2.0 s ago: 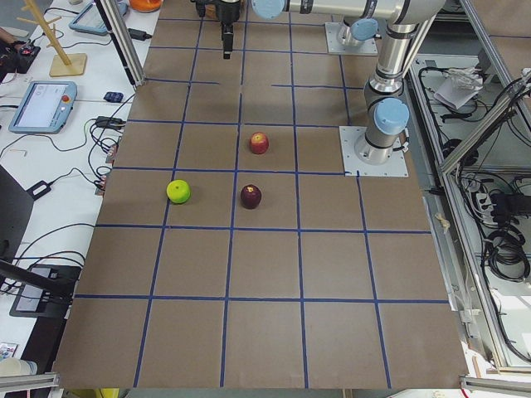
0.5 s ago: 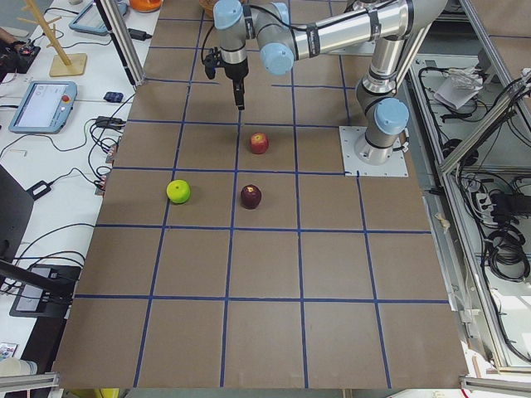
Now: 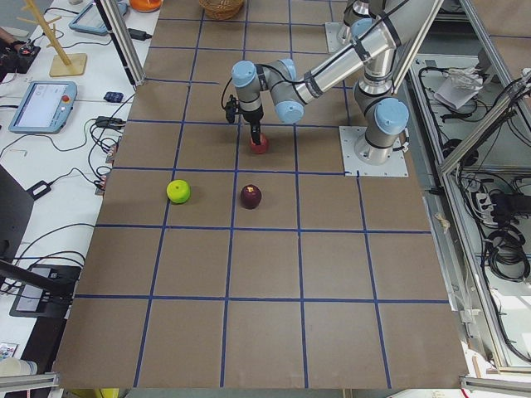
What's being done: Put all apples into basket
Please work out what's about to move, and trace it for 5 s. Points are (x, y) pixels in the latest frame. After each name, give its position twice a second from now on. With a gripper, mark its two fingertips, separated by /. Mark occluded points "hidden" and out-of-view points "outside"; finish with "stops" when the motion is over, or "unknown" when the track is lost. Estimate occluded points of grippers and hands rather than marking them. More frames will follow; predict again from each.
red apple: (259, 143) (251, 127) (243, 112) (238, 98) (239, 88) (241, 81) (241, 81) (241, 81) hidden hidden (240, 65)
robot's left gripper: (258, 144)/(258, 127) (262, 151)/(262, 135) (252, 139)/(249, 126) (243, 99)/(237, 86) (245, 87)/(240, 74) (244, 80)/(237, 65) (250, 64)/(246, 49) (256, 88)/(254, 72) (255, 140)/(256, 121) (250, 172)/(253, 152) (242, 199)/(247, 179)
robot's right gripper: outside outside outside outside outside outside (235, 1)/outside (227, 55)/(228, 43) (234, 78)/(235, 65) (238, 87)/(238, 74) (236, 75)/(235, 66)

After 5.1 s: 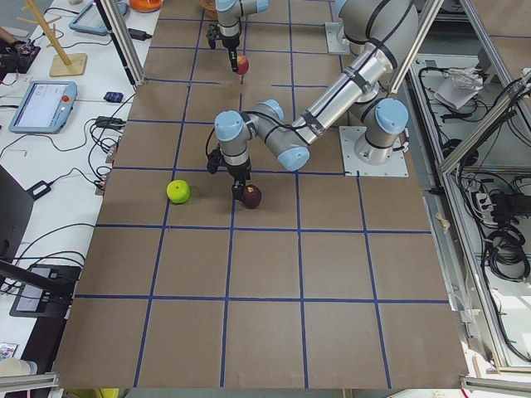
dark purple apple: (251, 197) (252, 194) (253, 187) (241, 133) (235, 93) (238, 78) (241, 79) stops
robot's left gripper: (243, 200)/(248, 180) (247, 205)/(252, 186) (251, 197)/(253, 181) (240, 141)/(236, 126) (236, 95)/(232, 83) (239, 83)/(236, 71) (240, 80)/(236, 65) (240, 71)/(238, 57) (231, 91)/(231, 74) (202, 147)/(205, 127) (186, 189)/(192, 168)
robot's right gripper: (236, 72)/(234, 62) (225, 26)/(224, 18) outside outside outside outside outside (216, 10)/outside (228, 54)/(230, 42) (245, 78)/(248, 65) (245, 84)/(248, 71)

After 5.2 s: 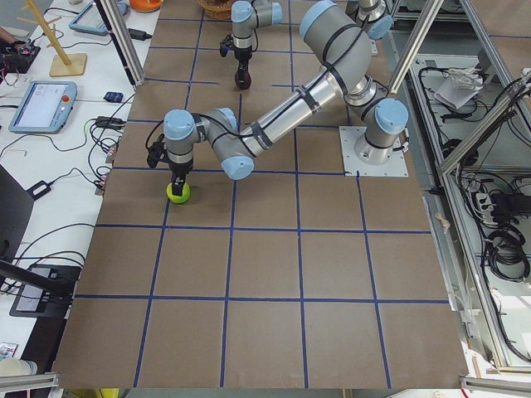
green apple: (178, 192) (178, 192) (182, 181) (189, 164) (199, 132) (216, 100) (232, 78) (241, 76) stops
robot's left gripper: (180, 194)/(186, 174) (177, 202)/(183, 182) (176, 201)/(181, 181) (181, 183)/(187, 166) (199, 141)/(200, 124) (219, 102)/(216, 88) (235, 86)/(232, 73) (242, 82)/(241, 68) (243, 72)/(241, 57) (263, 62)/(262, 46) (266, 69)/(264, 53)
robot's right gripper: (243, 85)/(247, 73) (243, 87)/(246, 75) (232, 74)/(234, 66) (216, 23)/(217, 14) outside outside outside outside (215, 7)/outside (225, 43)/(227, 32) (240, 73)/(242, 61)

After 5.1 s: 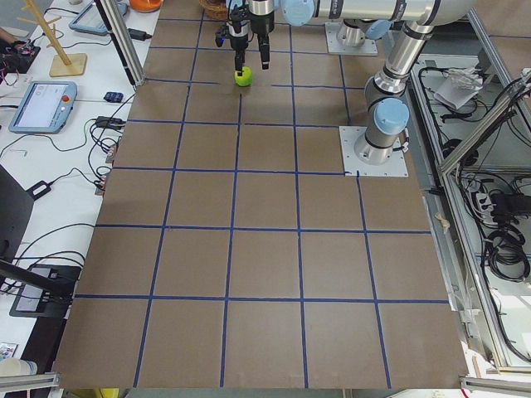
robot's right gripper: (241, 76)/(243, 64) (244, 85)/(246, 72) (240, 82)/(242, 69) (241, 82)/(243, 69) (241, 82)/(243, 69) (244, 83)/(245, 69) (243, 78)/(244, 65) (244, 78)/(245, 65) (246, 86)/(247, 73) (241, 81)/(242, 69) (223, 24)/(223, 13)

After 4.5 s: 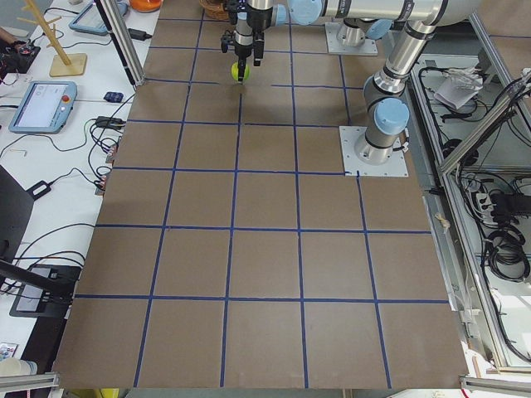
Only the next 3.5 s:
green apple: (241, 71) hidden hidden hidden hidden (217, 1) stops
robot's right gripper: (240, 80)/(241, 69) (222, 23)/(223, 12) outside outside outside outside outside outside

